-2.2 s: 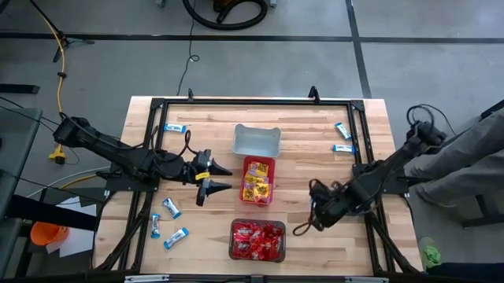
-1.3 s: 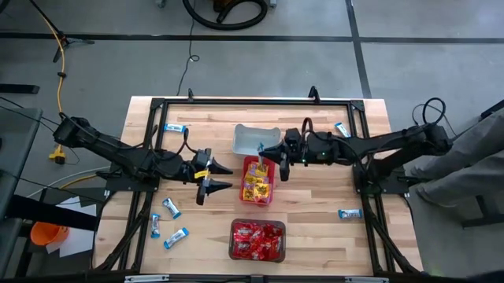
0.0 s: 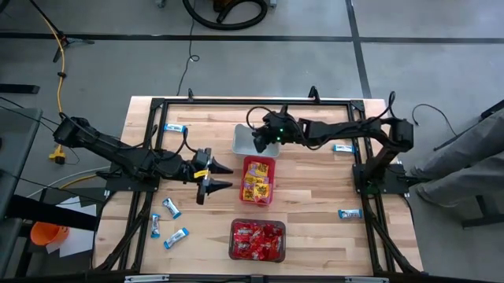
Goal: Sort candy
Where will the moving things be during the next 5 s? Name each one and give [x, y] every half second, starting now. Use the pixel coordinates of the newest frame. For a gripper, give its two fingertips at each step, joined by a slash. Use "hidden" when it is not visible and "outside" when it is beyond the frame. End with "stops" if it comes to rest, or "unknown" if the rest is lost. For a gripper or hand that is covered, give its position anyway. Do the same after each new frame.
blue and white candy bar: [172, 208] [172, 208] [172, 208] [172, 208] [172, 208] hidden hidden hidden [208, 195] [224, 169] [241, 146]
robot's left gripper: [233, 173]/[233, 184] [231, 169]/[230, 180] [225, 152]/[225, 164] [225, 155]/[224, 166] [223, 170]/[224, 181] [174, 213]/[169, 225] [169, 205]/[163, 215] [174, 203]/[170, 212] [193, 213]/[193, 214] [231, 166]/[231, 166] [249, 159]/[249, 159]
robot's right gripper: [252, 134]/[255, 132] [251, 140]/[257, 133] [270, 147]/[270, 135] [268, 157]/[268, 144] [269, 160]/[268, 147] [269, 165]/[270, 152] stops

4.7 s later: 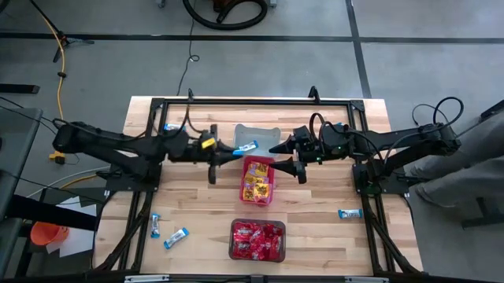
blue and white candy bar: [235, 153] [245, 141] [254, 130] [261, 130] [265, 144] stops
blue and white candy bar: [350, 214] [350, 214] [350, 214] [350, 214] [350, 214] [350, 214] [350, 214] [351, 214] [352, 215] [353, 215] [286, 186]
robot's left gripper: [242, 155]/[242, 155] [249, 159]/[249, 159] [256, 132]/[256, 132] [260, 128]/[263, 133] [256, 126]/[259, 136] [233, 132]/[234, 145] [233, 128]/[234, 141] stops
robot's right gripper: [269, 165]/[269, 152] [270, 167]/[269, 153] [270, 166]/[269, 152] [269, 163]/[268, 149] [273, 161]/[271, 146] [274, 154]/[273, 139] [284, 162]/[285, 150] [340, 213]/[346, 201] [346, 220]/[351, 208] [348, 216]/[350, 212] [294, 199]/[294, 199]

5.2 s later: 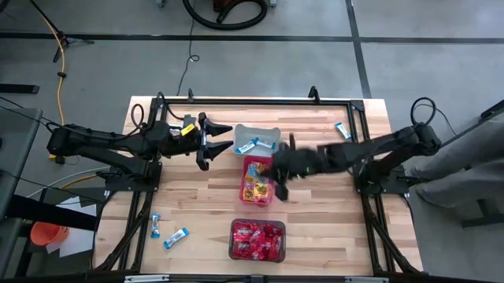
blue and white candy bar: [254, 173] [244, 150] [250, 148] [265, 142] [257, 134] [254, 144] stops
blue and white candy bar: [176, 238] [176, 238] [176, 238] [176, 238] [176, 238] [176, 238] [176, 238] [176, 238] hidden hidden [208, 188]
robot's left gripper: [233, 128]/[234, 141] [234, 131]/[235, 144] [234, 131]/[235, 144] [234, 131]/[235, 144] [233, 130]/[235, 143] [232, 143]/[234, 156] [232, 148]/[233, 162] [198, 203]/[200, 215] [171, 233]/[177, 245] [179, 233]/[180, 236] [213, 176]/[213, 176]
robot's right gripper: [261, 176]/[261, 176] [246, 148]/[246, 148] [249, 150]/[249, 150] [267, 141]/[267, 141] [260, 135]/[262, 132] [260, 138]/[266, 128] [262, 162]/[266, 147] [262, 161]/[266, 146] [262, 154]/[266, 140] [263, 155]/[267, 141] [264, 163]/[267, 149]

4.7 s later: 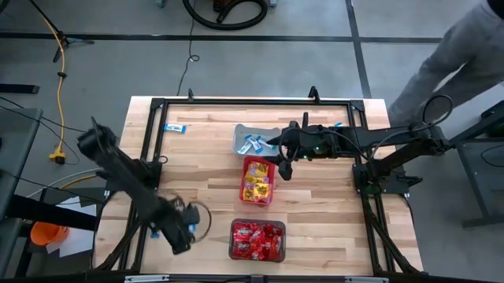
blue and white candy bar: [187, 231] [219, 167] [241, 149] [249, 136] [257, 127] [263, 143] [264, 148] stops
robot's left gripper: [186, 230]/[186, 231] [222, 152]/[222, 152] [245, 150]/[245, 150] [249, 142]/[249, 143] [257, 120]/[259, 124] [254, 118]/[260, 129] [231, 148]/[235, 161] [159, 198]/[168, 208] [153, 217]/[162, 227] [151, 223]/[160, 232] [173, 224]/[174, 225]

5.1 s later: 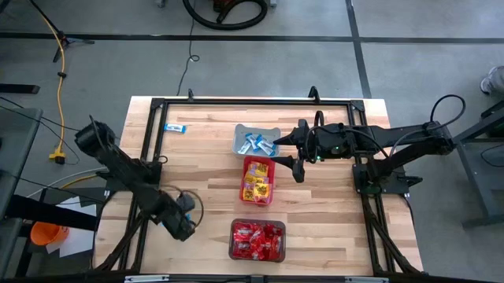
blue and white candy bar: [161, 219] [217, 155] [232, 140] [241, 133] [250, 127] [256, 132] [260, 142] stops
robot's left gripper: [181, 221]/[182, 222] [222, 157]/[222, 158] [236, 139]/[236, 139] [241, 142]/[241, 143] [250, 131]/[250, 131] [251, 129]/[254, 133] [251, 126]/[255, 135] [236, 133]/[236, 146] [235, 133]/[235, 147] [236, 141]/[234, 154] [236, 139]/[234, 152]
robot's right gripper: [271, 158]/[274, 143] [270, 158]/[273, 143] [269, 157]/[271, 142] [269, 157]/[271, 142] [269, 157]/[271, 142] [273, 153]/[275, 138] [277, 147]/[281, 133] [277, 147]/[280, 133] [286, 126]/[295, 116] [335, 128]/[347, 123] [341, 152]/[350, 145]

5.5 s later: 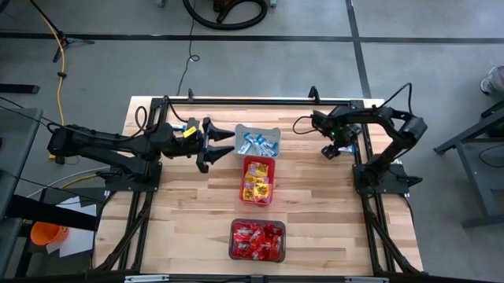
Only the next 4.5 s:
blue and white candy bar: [343, 148] [343, 149] [343, 150] [292, 127] [280, 138] [270, 146] [267, 145] [260, 141] [257, 141] [255, 141]
robot's left gripper: [235, 134]/[235, 147] [235, 132]/[235, 144] [235, 132]/[235, 144] [225, 123]/[225, 137] [232, 128]/[232, 140] stops
robot's right gripper: [340, 153]/[349, 146] [339, 156]/[345, 146] [340, 151]/[340, 150] [293, 128]/[293, 128] [276, 146]/[276, 146] [268, 151]/[268, 151] [268, 150]/[268, 150] [257, 141]/[257, 141] [257, 147]/[263, 138] [255, 138]/[258, 123]

